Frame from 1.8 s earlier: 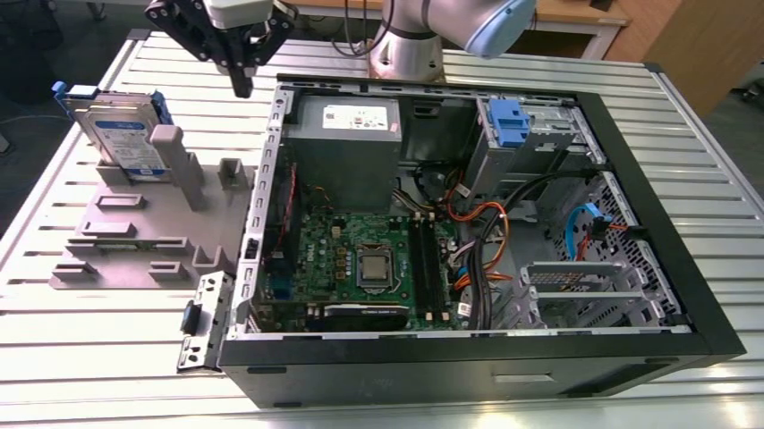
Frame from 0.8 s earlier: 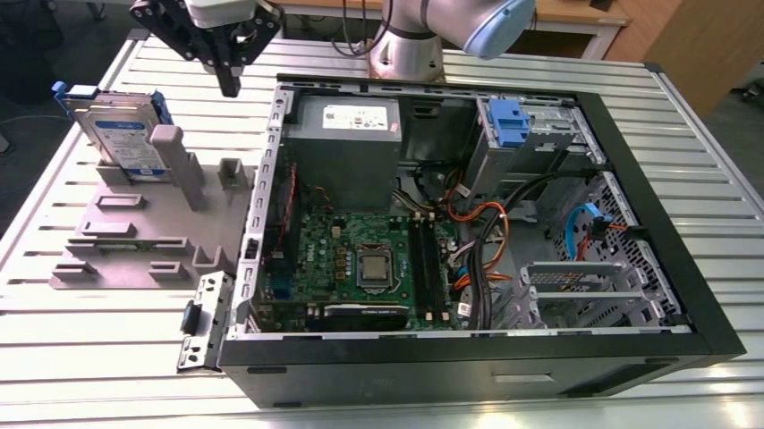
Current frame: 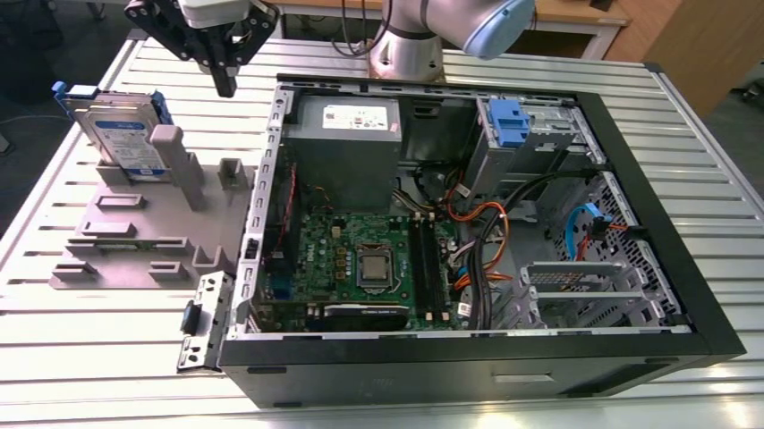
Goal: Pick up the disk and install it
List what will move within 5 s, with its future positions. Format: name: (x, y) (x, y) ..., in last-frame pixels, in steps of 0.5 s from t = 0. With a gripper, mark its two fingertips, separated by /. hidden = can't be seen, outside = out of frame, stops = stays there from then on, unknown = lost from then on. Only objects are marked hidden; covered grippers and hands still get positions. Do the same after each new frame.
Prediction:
gripper: (230, 92)/(229, 92) (230, 92)/(229, 92) (227, 91)/(227, 91) (222, 91)/(222, 91) (218, 91)/(217, 91) (215, 91)/(214, 91) (211, 91)/(210, 91) (206, 90)/(206, 90) stops

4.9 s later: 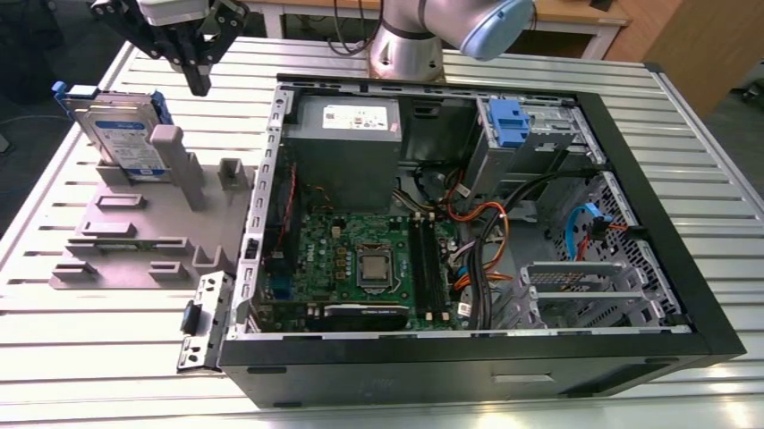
gripper: (204, 90)/(203, 90) (200, 90)/(199, 90) (196, 90)/(196, 90) (194, 90)/(193, 90) (191, 90)/(191, 90) (190, 90)/(189, 90) (187, 90)/(187, 90) (185, 90)/(185, 90) (184, 90)/(183, 90) stops

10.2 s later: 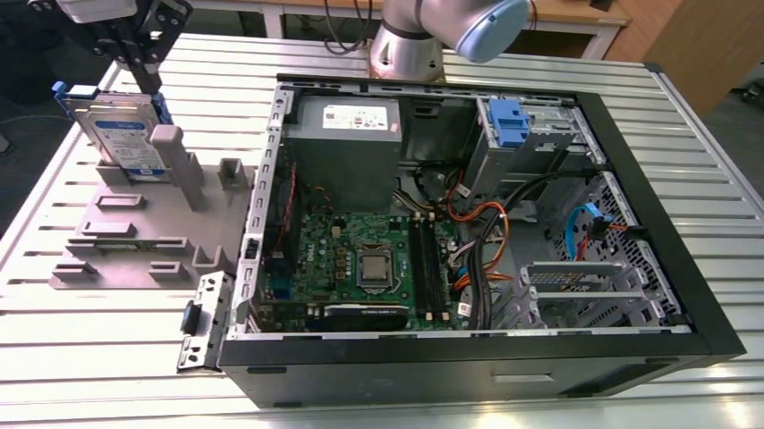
gripper: (157, 89)/(156, 89) (147, 85)/(146, 85) (137, 83)/(137, 83) (123, 82)/(122, 82) (113, 78)/(113, 78) (100, 75)/(100, 75) (86, 77)/(86, 77) (68, 75)/(68, 75) stops

